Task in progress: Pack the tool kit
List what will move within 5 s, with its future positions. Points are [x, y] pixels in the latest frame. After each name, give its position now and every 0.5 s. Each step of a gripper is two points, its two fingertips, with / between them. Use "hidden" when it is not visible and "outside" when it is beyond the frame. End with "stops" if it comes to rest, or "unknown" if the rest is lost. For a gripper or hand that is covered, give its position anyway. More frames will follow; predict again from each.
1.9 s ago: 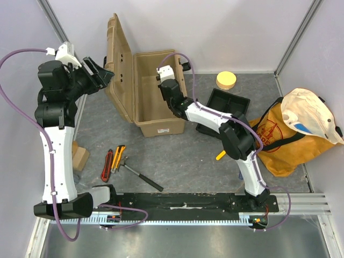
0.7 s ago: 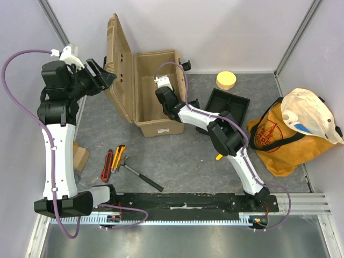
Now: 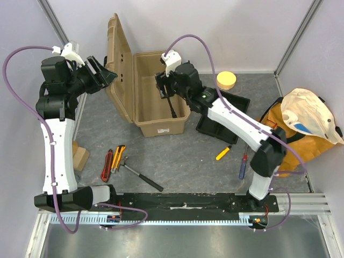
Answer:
claw hammer: [140, 175] [140, 175] [140, 175] [140, 175] [153, 174] [163, 173] [167, 170] [172, 159] [172, 144] [167, 108] [154, 77]
robot's left gripper: [105, 80]/[116, 74] [103, 80]/[114, 75] [95, 88]/[107, 82] [94, 93]/[106, 87] [95, 93]/[108, 87] [98, 92]/[110, 86] [98, 91]/[110, 85] [96, 92]/[109, 86] [97, 92]/[109, 86] [96, 91]/[109, 85] [95, 89]/[107, 83]
robot's right gripper: [157, 85]/[169, 78] [151, 158]/[157, 143] [144, 175]/[150, 161] [145, 180]/[149, 173] [166, 178]/[166, 178] [164, 177]/[168, 171] [170, 173]/[170, 173] [175, 155]/[175, 155] [175, 145]/[175, 145] [171, 109]/[171, 109] [154, 72]/[154, 72]

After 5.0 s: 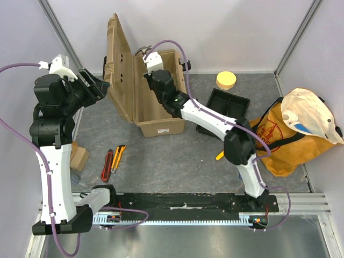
claw hammer: [152, 75] [151, 88] [151, 98] [153, 101] stops
black tool tray: [223, 116] [223, 116] [223, 116] [223, 116] [223, 116] [223, 116] [223, 116] [224, 116] [224, 116] [231, 94] [200, 72]
robot's left gripper: [95, 89]/[107, 83] [88, 87]/[102, 81] [86, 88]/[100, 82] [85, 88]/[100, 82] [85, 97]/[100, 91] [87, 98]/[102, 92] [90, 99]/[104, 93] stops
robot's right gripper: [153, 72]/[153, 72] [152, 91]/[152, 91] [153, 97]/[153, 97] [150, 100]/[156, 99] [146, 83]/[157, 82] [191, 69]/[206, 71] [221, 100]/[235, 104] [220, 111]/[231, 114] [223, 118]/[227, 119] [229, 100]/[234, 102] [204, 68]/[209, 69]

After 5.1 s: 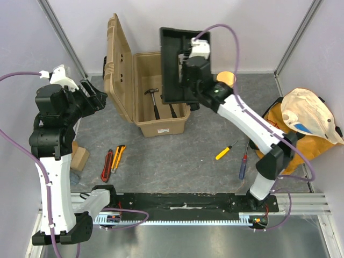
black tool tray: [185, 66] [169, 77] [159, 84] [158, 94] [158, 92] [156, 90] [160, 97] [163, 101] stops
robot's left gripper: [91, 99]/[105, 94] [90, 99]/[105, 94] [90, 99]/[105, 94] [91, 100]/[105, 94] [91, 100]/[105, 95] [95, 100]/[109, 95] [96, 98]/[110, 94] stops
robot's right gripper: [184, 70]/[190, 70] [165, 82]/[171, 82] [156, 90]/[161, 90] [158, 96]/[163, 95] [157, 94]/[162, 93] [156, 90]/[162, 89] [157, 95]/[162, 95] [163, 103]/[168, 102] stops

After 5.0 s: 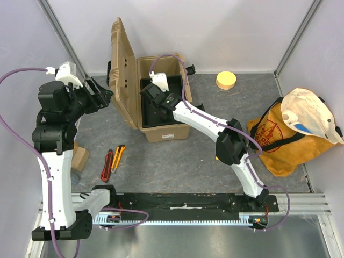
yellow screwdriver: [225, 152] [225, 152] [225, 152] [225, 152] [225, 152] [225, 152] [225, 152] [223, 145] [210, 119] [182, 105] [174, 106]
robot's left gripper: [97, 96]/[111, 92] [97, 96]/[111, 92] [97, 96]/[111, 92] [98, 96]/[112, 92] [102, 98]/[117, 95] [93, 94]/[109, 91] [98, 94]/[113, 91] [100, 91]/[115, 89] [97, 85]/[112, 84] [101, 95]/[115, 95] [100, 98]/[114, 97]
robot's right gripper: [163, 103]/[168, 102] [163, 102]/[168, 102] [161, 102]/[171, 101] [161, 91]/[177, 91] [196, 97]/[212, 99] [224, 131]/[235, 134] [223, 148]/[231, 151] [224, 150]/[225, 150] [214, 107]/[214, 107] [182, 94]/[182, 94] [173, 105]/[173, 105]

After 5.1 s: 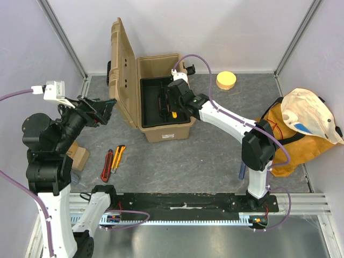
blue and red screwdriver: [244, 163] [244, 163] [244, 163] [243, 163] [239, 162] [236, 151] [230, 130] [194, 107] [179, 106] stops
robot's left gripper: [100, 98]/[114, 97] [100, 98]/[114, 98] [100, 101]/[114, 101] [100, 102]/[115, 103] [100, 102]/[115, 103] [99, 102]/[114, 102] [98, 102]/[114, 102] [98, 103]/[114, 103] [96, 109]/[112, 108] [96, 113]/[111, 111] [100, 132]/[115, 128]
robot's right gripper: [172, 105]/[175, 105] [176, 98]/[183, 98] [224, 119]/[235, 120] [240, 149]/[251, 153] [237, 155]/[242, 158] [241, 149]/[241, 149] [234, 124]/[234, 124] [191, 97]/[191, 97] [176, 95]/[177, 95] [174, 96]/[176, 96] [174, 94]/[183, 93]

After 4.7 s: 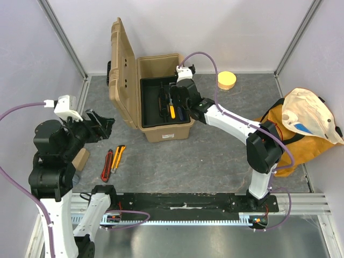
yellow utility knife: [118, 158] [118, 158] [118, 158] [118, 158] [119, 158] [121, 158] [122, 158] [122, 155] [118, 146] [114, 128] [111, 112]
robot's left gripper: [97, 120]/[113, 118] [105, 141]/[119, 136] [112, 153]/[123, 146] [113, 158]/[123, 150] [116, 156]/[125, 148] [118, 155]/[129, 147] [119, 155]/[125, 151] [120, 155]/[125, 152] [118, 153]/[122, 150] [97, 119]/[102, 116] [118, 99]/[121, 100]
robot's right gripper: [171, 96]/[180, 94] [179, 90]/[188, 88] [193, 98]/[203, 98] [198, 101]/[209, 102] [202, 102]/[212, 104] [201, 103]/[212, 104] [201, 103]/[212, 105] [201, 103]/[212, 104] [199, 103]/[212, 104] [184, 104]/[197, 101] [164, 116]/[169, 105]

